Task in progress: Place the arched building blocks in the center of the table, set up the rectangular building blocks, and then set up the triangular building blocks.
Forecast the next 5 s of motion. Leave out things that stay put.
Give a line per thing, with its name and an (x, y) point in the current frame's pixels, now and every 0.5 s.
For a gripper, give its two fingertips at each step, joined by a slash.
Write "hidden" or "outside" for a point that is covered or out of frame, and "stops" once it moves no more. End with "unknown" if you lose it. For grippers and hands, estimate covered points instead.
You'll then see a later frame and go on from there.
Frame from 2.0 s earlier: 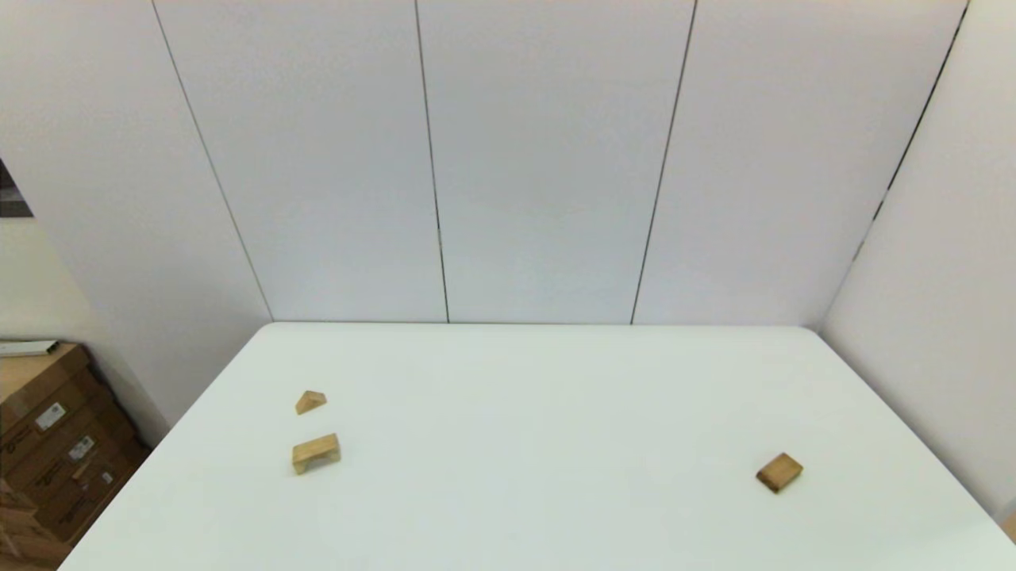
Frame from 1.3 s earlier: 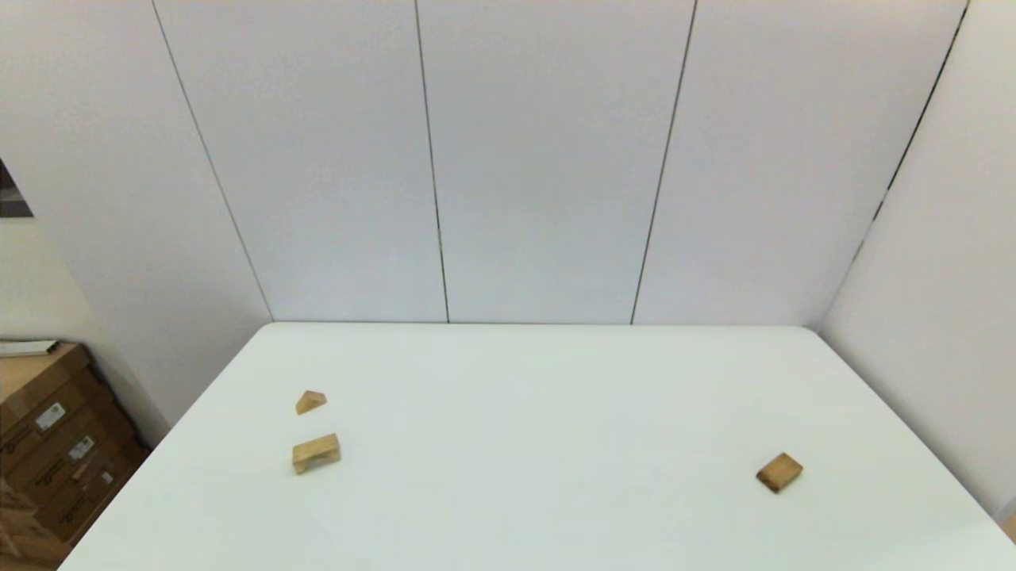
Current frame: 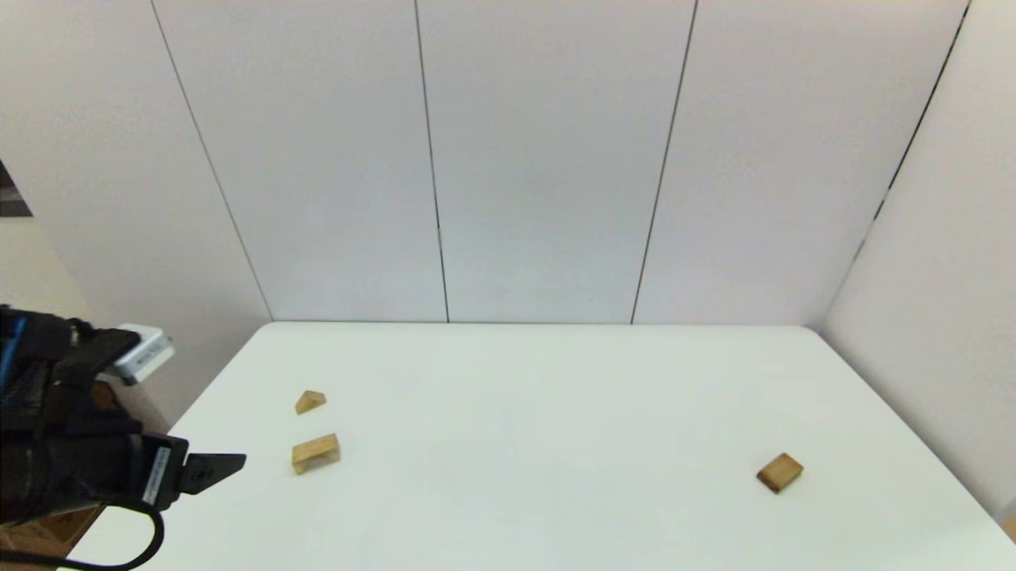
arched wooden block: (316, 454) (316, 454) (316, 454) (316, 454) (316, 454) (316, 454) (319, 462) (320, 459) (383, 416) (476, 435) (494, 462)
robot's left gripper: (161, 444)/(243, 460) (257, 425)/(295, 474) (273, 422)/(297, 471) (284, 427)/(307, 475) (309, 437)/(329, 486) (315, 442)/(334, 491) (319, 455)/(329, 479) (321, 459)/(325, 471) (386, 410)/(389, 423) (476, 431)/(479, 445) (495, 455)/(496, 471)

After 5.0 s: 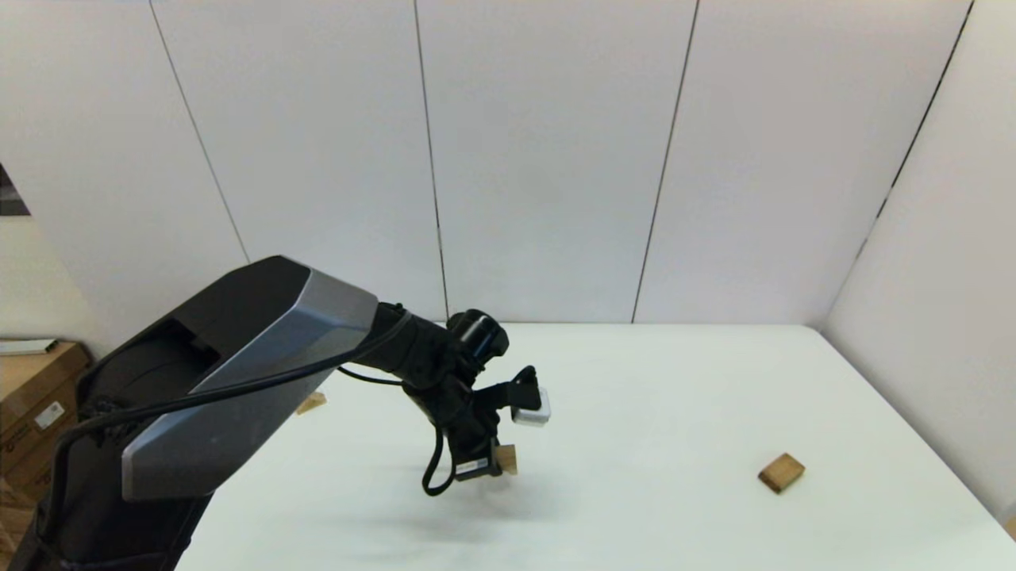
robot's left gripper: (495, 455)/(496, 471) (493, 460)/(494, 476) (492, 467)/(493, 484) (491, 470)/(492, 486) (492, 451)/(494, 496) (475, 358)/(491, 410) (361, 277)/(405, 327) (91, 349)/(180, 411) outside/(13, 551) outside outside

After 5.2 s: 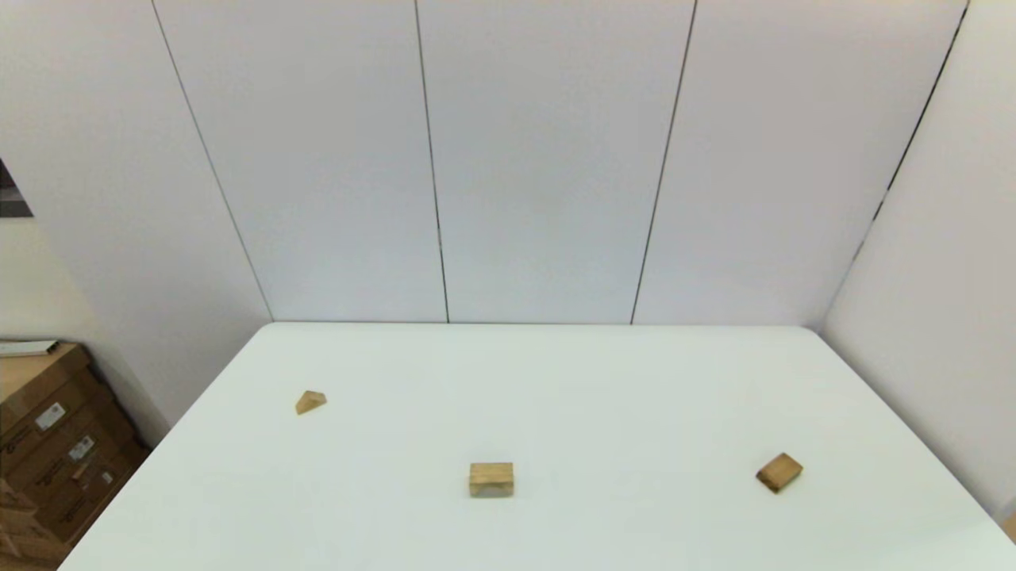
robot's right gripper: outside outside (1012, 558)/outside (835, 470)/(938, 487) (726, 438)/(812, 480) (720, 437)/(799, 485) (741, 433)/(815, 485) (749, 444)/(820, 498) (750, 444)/(819, 497) (750, 442)/(819, 493) (755, 449)/(825, 500)

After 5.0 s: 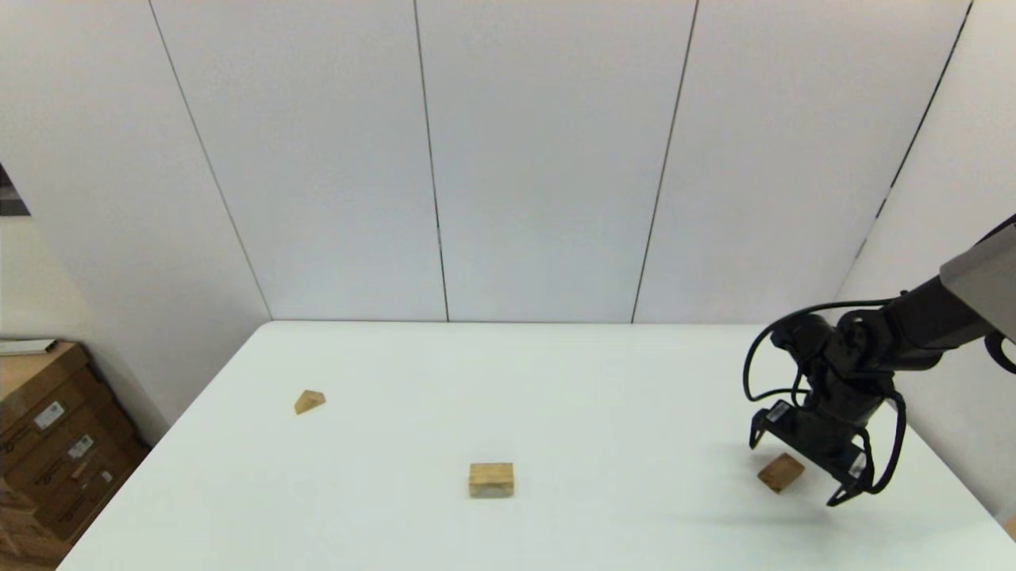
rectangular wooden block: (779, 473) (779, 473) (779, 473) (779, 473) (780, 473) (778, 462) (749, 418) (652, 385) (568, 416) (520, 442) (509, 464)
robot's right gripper: (755, 449)/(825, 500) (748, 451)/(817, 501) (747, 452)/(817, 501) (750, 451)/(819, 501) (765, 463)/(800, 487) (774, 470)/(790, 481) (744, 414)/(759, 424) (653, 380)/(668, 380) (559, 426)/(570, 415) (523, 450)/(528, 435) (513, 472)/(517, 458)

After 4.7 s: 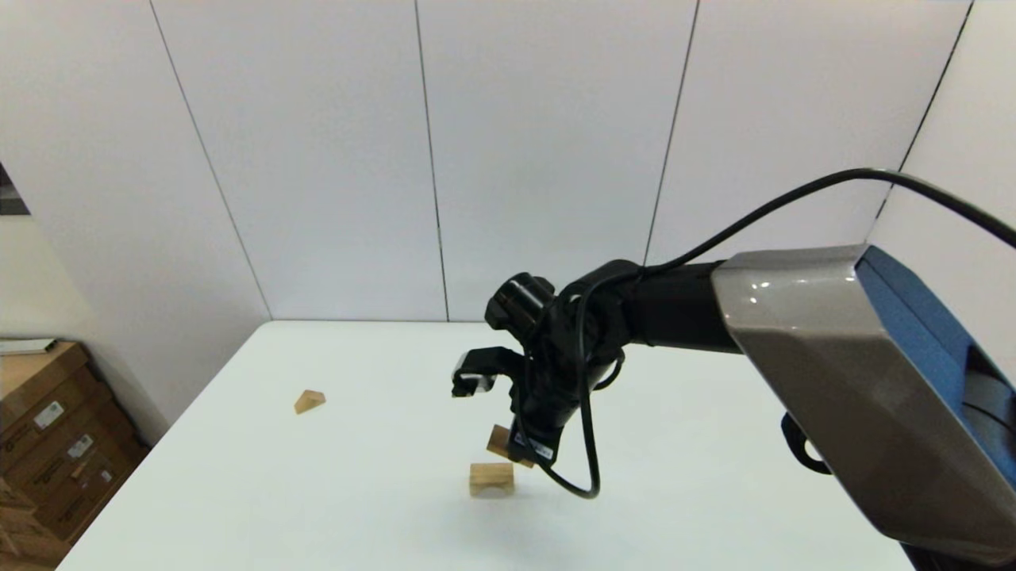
rectangular wooden block: (511, 446) (507, 471) (491, 473) (487, 470) (487, 463) (491, 462) (493, 464) stops
robot's right gripper: (517, 455)/(521, 440) (511, 480)/(514, 465) (496, 483)/(499, 468) (488, 476)/(491, 461) (490, 471)/(493, 456) (496, 467)/(499, 452) stops

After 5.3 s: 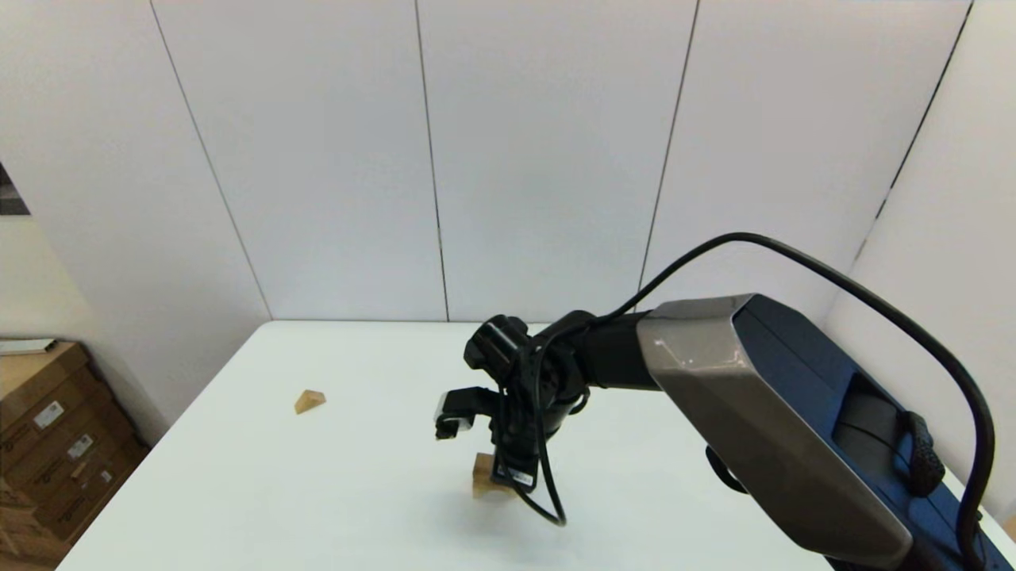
robot's right gripper: (501, 477)/(503, 462) (499, 480)/(501, 464) (498, 481)/(501, 466) (493, 494)/(501, 450) (507, 417)/(530, 367) (711, 255)/(763, 217) outside outside outside outside outside

